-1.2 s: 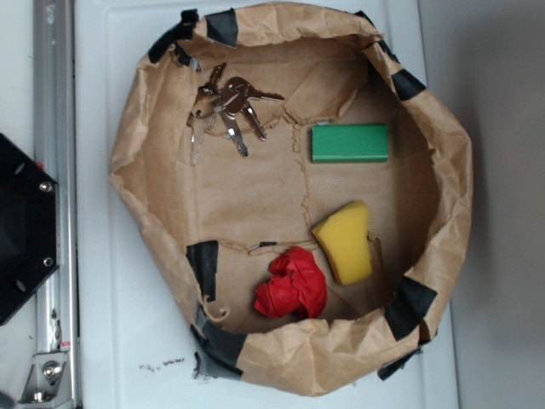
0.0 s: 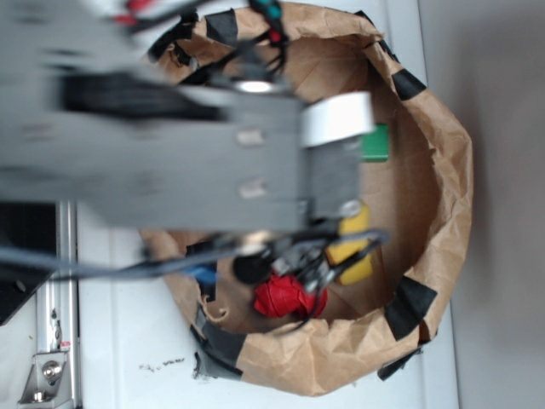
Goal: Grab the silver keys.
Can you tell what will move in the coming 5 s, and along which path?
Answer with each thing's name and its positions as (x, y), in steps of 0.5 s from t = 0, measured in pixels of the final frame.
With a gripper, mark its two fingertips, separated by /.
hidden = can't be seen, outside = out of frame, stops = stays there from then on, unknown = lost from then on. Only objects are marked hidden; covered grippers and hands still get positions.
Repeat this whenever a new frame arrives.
robot's right gripper: (221, 147)/(272, 230) (233, 93)/(284, 159) (222, 85)/(272, 149) (222, 85)/(273, 149) (219, 83)/(265, 148) (216, 85)/(252, 153) (216, 84)/(252, 152) (217, 84)/(253, 151) (210, 85)/(231, 127) (215, 91)/(225, 109) (216, 90)/(229, 114)

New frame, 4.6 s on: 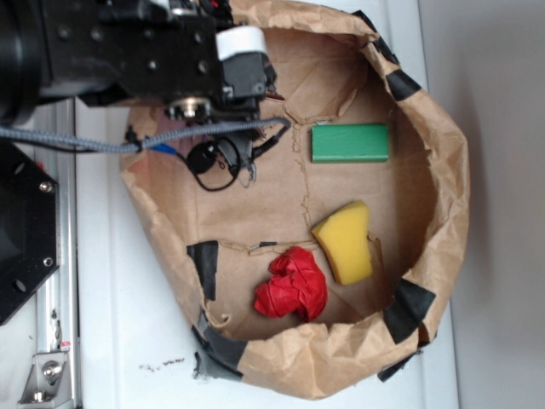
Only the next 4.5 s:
silver keys: (232, 109) (232, 109) (232, 109) (241, 120) (250, 130) hidden hidden hidden (230, 141) (220, 153)
robot's right gripper: (216, 93)/(226, 111) (214, 89)/(229, 118) (207, 74)/(239, 135) (215, 76)/(249, 142) (235, 89)/(262, 144) (234, 114)/(245, 138) (230, 113)/(239, 131) (232, 107)/(241, 125) (204, 145)/(216, 167) (201, 152)/(212, 175)

